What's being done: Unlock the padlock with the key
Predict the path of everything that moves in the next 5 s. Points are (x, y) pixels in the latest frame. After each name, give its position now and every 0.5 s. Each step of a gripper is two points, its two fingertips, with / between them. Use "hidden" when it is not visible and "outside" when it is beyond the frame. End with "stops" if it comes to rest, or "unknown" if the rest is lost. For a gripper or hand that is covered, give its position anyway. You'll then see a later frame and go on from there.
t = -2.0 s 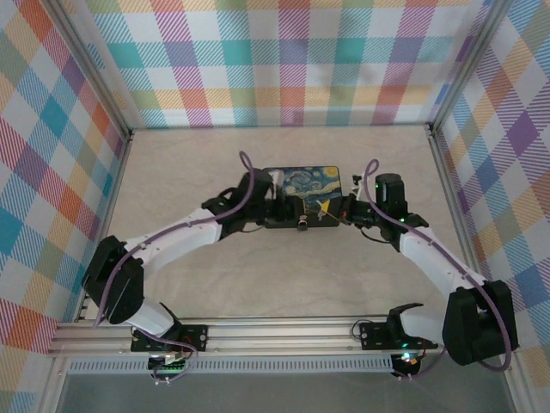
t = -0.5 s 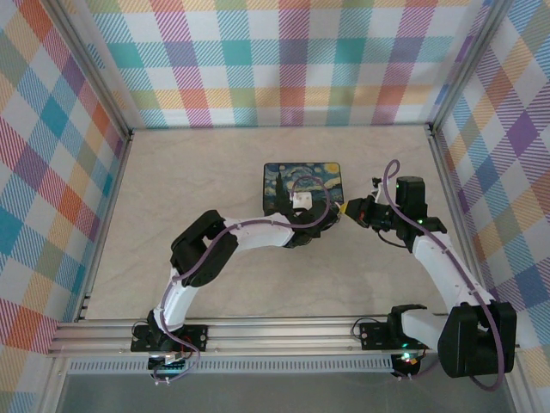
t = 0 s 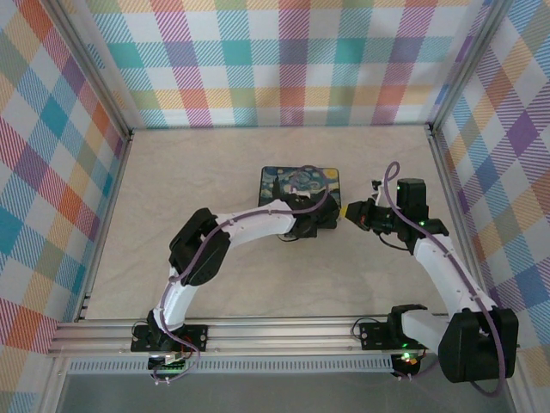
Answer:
black tin box with painted lid: (299, 197) (292, 209) (282, 221) (276, 214) (275, 207) (276, 205) (277, 202) (278, 207) (279, 213) (281, 220) (281, 221)
small padlock: hidden hidden (278, 232) (275, 217) (274, 204) (275, 194) (276, 184) (278, 188) (279, 196) (281, 203) (280, 205)
keys on a ring: (339, 215) (340, 218) (339, 219) (338, 218) (336, 218) (330, 220) (324, 222) (319, 222) (315, 222) (310, 222) (314, 218)
robot's left gripper: (292, 226)/(299, 227) (286, 224)/(294, 224) (274, 230)/(282, 231) (270, 220)/(278, 219) (271, 204)/(280, 202) (267, 195)/(283, 190) (258, 162)/(276, 156) (260, 160)/(278, 159) (255, 182)/(272, 179) (262, 203)/(279, 197) (258, 172)/(276, 177)
robot's right gripper: (342, 212)/(342, 212) (344, 219)/(345, 219) (343, 218)/(343, 218) (342, 215)/(342, 215) (342, 210)/(343, 210) (342, 209)/(342, 210) (329, 217)/(330, 217) (319, 221)/(319, 222) (314, 221)/(314, 221) (311, 222)/(312, 222) (317, 214)/(317, 214)

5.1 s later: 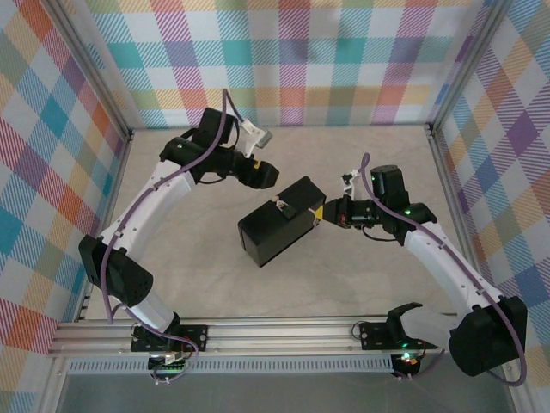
keys on a ring: (315, 217) (315, 220) (312, 223) (311, 224) (308, 223) (306, 222) (304, 221) (302, 220) (302, 220) (301, 217) (300, 215)
robot's left gripper: (263, 168)/(278, 177) (284, 179)/(282, 203) (292, 198)/(284, 219) (292, 206)/(286, 220) (293, 207)/(289, 218) (293, 207)/(290, 217) stops
robot's right gripper: (317, 214)/(317, 215) (317, 218)/(317, 218) (315, 221)/(315, 221) (314, 222)/(314, 222) (310, 222)/(310, 222) (308, 219)/(308, 220) (306, 217)/(306, 218) (304, 217)/(304, 218) (303, 217)/(303, 217) (301, 213)/(302, 213) (301, 213)/(302, 213)

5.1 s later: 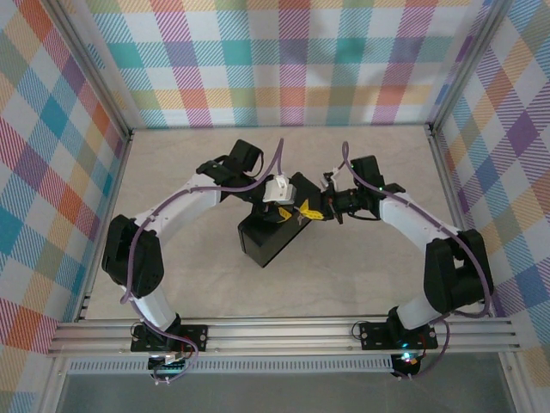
small padlock: (285, 207) (285, 208) (278, 208) (274, 205) (275, 206) (277, 206) (281, 207) stops

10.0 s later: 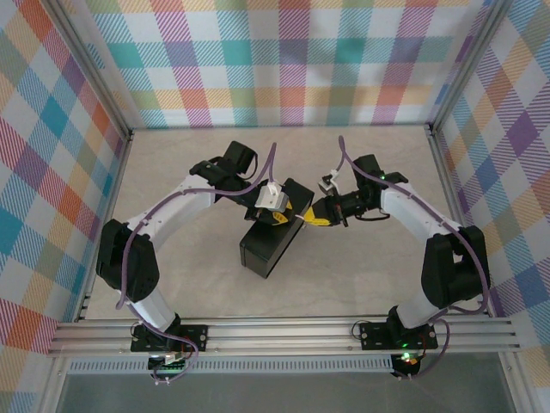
keys on a ring: (302, 221) (301, 221) (299, 220) (297, 220) (294, 219) (292, 217) (295, 216) stops
robot's right gripper: (306, 220)/(306, 220) (303, 219)/(303, 219) (301, 220)/(302, 221) (300, 220)/(300, 220) (297, 218)/(297, 218) (289, 216)/(289, 216) (295, 209)/(298, 214) (300, 209)/(302, 212) (300, 213)/(300, 213) (296, 213)/(298, 215) (310, 213)/(313, 209)

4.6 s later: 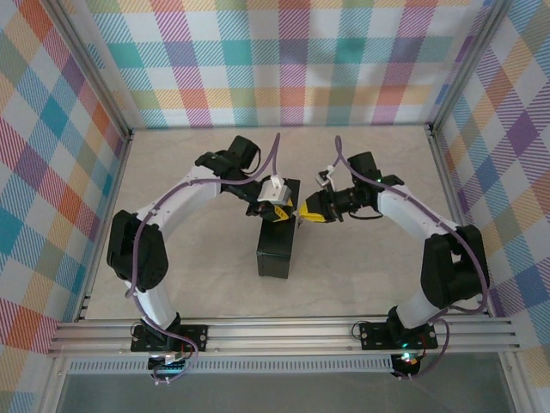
robot's right gripper: (301, 212)/(303, 215) (310, 211)/(312, 205) (303, 215)/(306, 204) (299, 220)/(301, 210) (298, 221)/(299, 214) (298, 217)/(300, 209) (297, 217)/(299, 208) (294, 215)/(296, 208) (295, 218)/(297, 211) (295, 217)/(296, 213) (293, 217)/(294, 215)

